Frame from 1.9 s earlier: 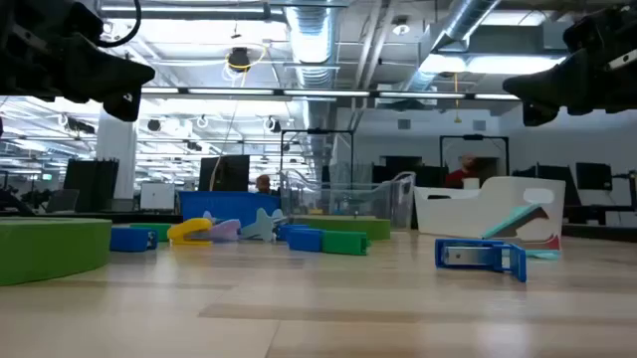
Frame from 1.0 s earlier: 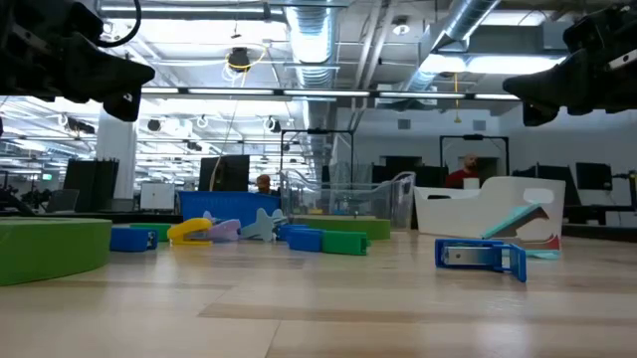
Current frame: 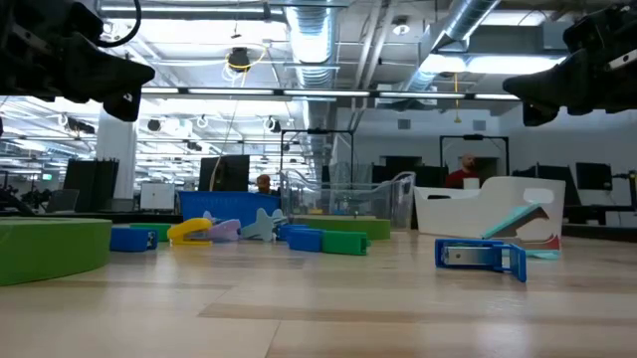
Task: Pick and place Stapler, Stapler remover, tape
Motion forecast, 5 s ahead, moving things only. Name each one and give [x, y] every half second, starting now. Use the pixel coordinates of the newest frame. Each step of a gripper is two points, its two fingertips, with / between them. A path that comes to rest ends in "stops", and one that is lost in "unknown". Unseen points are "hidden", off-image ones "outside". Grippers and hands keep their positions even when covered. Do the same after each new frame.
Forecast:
robot's left gripper: [152, 74]/[152, 73] [152, 74]/[152, 73] [152, 74]/[152, 73] [152, 74]/[152, 73] [152, 74]/[152, 73] [152, 73]/[152, 73] [153, 61]/[153, 61] [146, 14]/[145, 13] outside outside outside

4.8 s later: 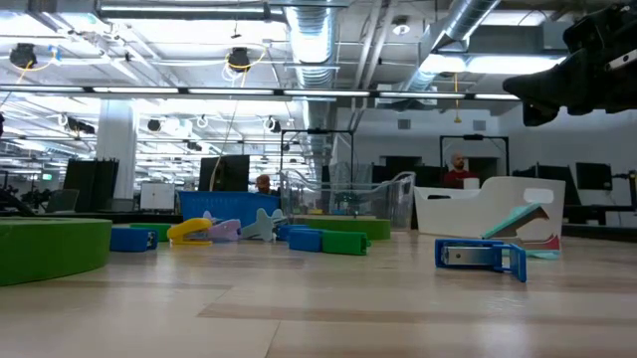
robot's left gripper: outside outside outside [156, 11]/[156, 11] [150, 34]/[150, 34] [147, 47]/[146, 45] [141, 88]/[134, 65] [107, 109]/[94, 72] [118, 116]/[91, 95] [119, 114]/[87, 94] [109, 145]/[84, 136]

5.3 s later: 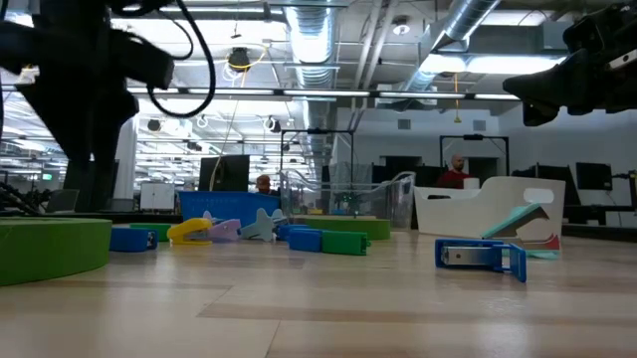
small green stapler: hidden hidden hidden hidden hidden hidden [104, 209] [146, 185] [189, 161] [232, 137] [231, 131]
robot's left gripper: [105, 171]/[81, 169] [95, 207]/[70, 211] [81, 225]/[56, 233] [80, 226]/[65, 230] [79, 227]/[71, 229] [79, 227]/[71, 229] [99, 207]/[93, 207] [155, 172]/[153, 168] [210, 155]/[214, 151] [226, 140]/[232, 136] [225, 134]/[231, 130]

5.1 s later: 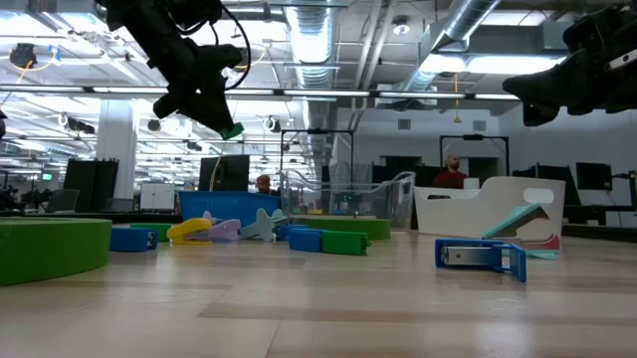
small green stapler: [231, 130] [225, 152] [233, 160] [235, 162] hidden hidden hidden hidden hidden hidden hidden
robot's left gripper: [226, 134]/[232, 130] [218, 155]/[224, 152] [229, 163]/[235, 159] [229, 165]/[235, 161] [227, 166]/[239, 159] [233, 160]/[246, 148] [246, 107]/[249, 87] [243, 90]/[239, 66] [237, 65]/[228, 36] [210, 71]/[198, 44] [196, 125]/[187, 106]

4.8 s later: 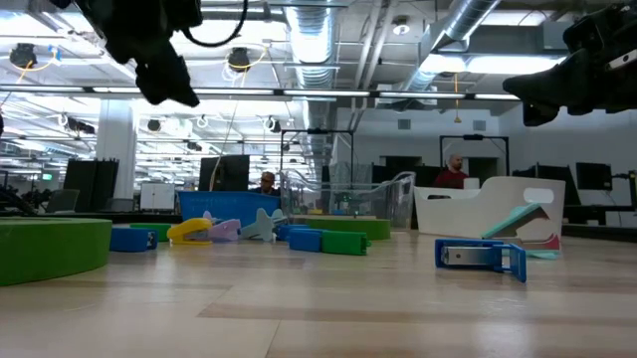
small green stapler: [150, 232] [150, 232] [150, 232] [150, 232] [150, 232] [150, 232] [150, 232] [150, 232] [150, 232] [151, 232] [162, 221]
robot's left gripper: [197, 105]/[187, 83] [192, 154]/[183, 139] [163, 198]/[159, 192] [152, 214]/[144, 210] [159, 212]/[144, 211] [149, 223]/[128, 227] [153, 225]/[135, 227] [151, 232]/[137, 235] [156, 235]/[146, 237] [154, 235]/[148, 237] [167, 225]/[162, 226]

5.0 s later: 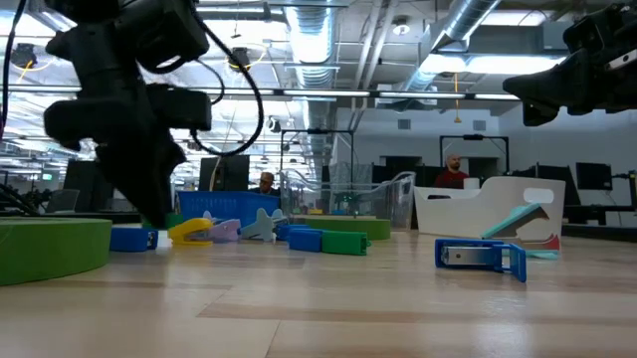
small green stapler: [162, 221] [200, 172] [220, 127] [226, 138] [225, 148] [223, 157] hidden hidden hidden hidden hidden
robot's left gripper: [167, 225]/[162, 226] [204, 177]/[202, 173] [224, 133]/[224, 127] [230, 143]/[232, 140] [226, 150]/[230, 149] [223, 167]/[227, 167] [223, 194]/[227, 195] [229, 193]/[234, 192] [233, 188]/[239, 185] [240, 159]/[242, 151] [234, 148]/[233, 134]

